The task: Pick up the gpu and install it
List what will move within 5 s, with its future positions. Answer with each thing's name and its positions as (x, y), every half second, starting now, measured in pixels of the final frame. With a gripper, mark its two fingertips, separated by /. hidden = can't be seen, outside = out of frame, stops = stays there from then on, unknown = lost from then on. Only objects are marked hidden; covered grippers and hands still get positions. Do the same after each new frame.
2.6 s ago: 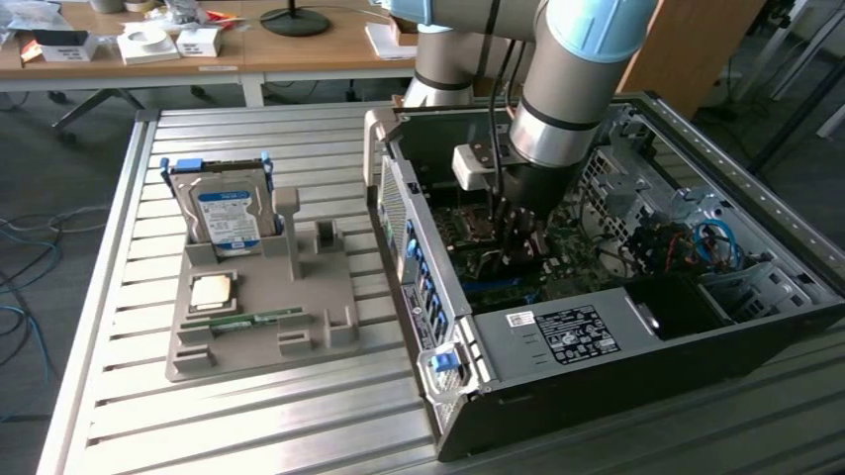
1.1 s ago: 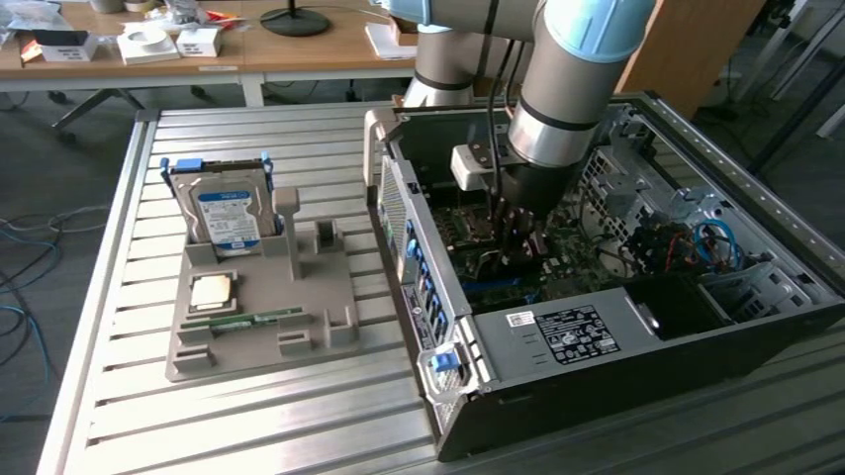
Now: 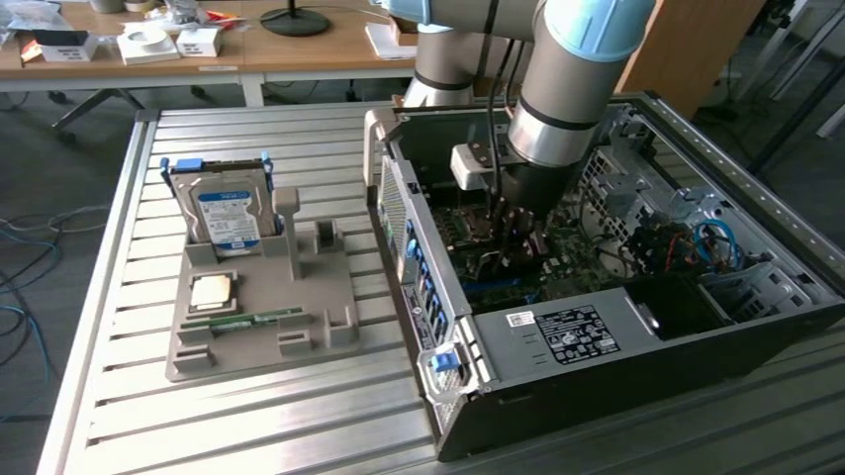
gripper: (496, 256)/(503, 271) (498, 249)/(505, 263) (502, 239)/(509, 254) (505, 230)/(512, 245) (507, 222)/(515, 237) (508, 220)/(516, 235) (508, 220)/(516, 235) (508, 220)/(516, 235) (510, 224)/(513, 231) stops

